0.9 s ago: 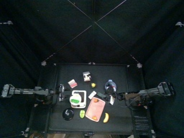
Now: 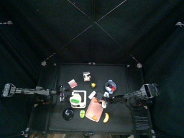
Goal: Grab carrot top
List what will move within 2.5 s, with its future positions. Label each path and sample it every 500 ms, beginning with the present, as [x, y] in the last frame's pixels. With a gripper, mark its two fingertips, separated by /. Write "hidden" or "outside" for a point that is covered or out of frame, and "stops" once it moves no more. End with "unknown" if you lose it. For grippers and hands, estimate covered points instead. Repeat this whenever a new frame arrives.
right gripper: [95, 101]/[96, 97] [94, 102]/[96, 98] [94, 103]/[96, 99] [94, 103]/[95, 100] stops

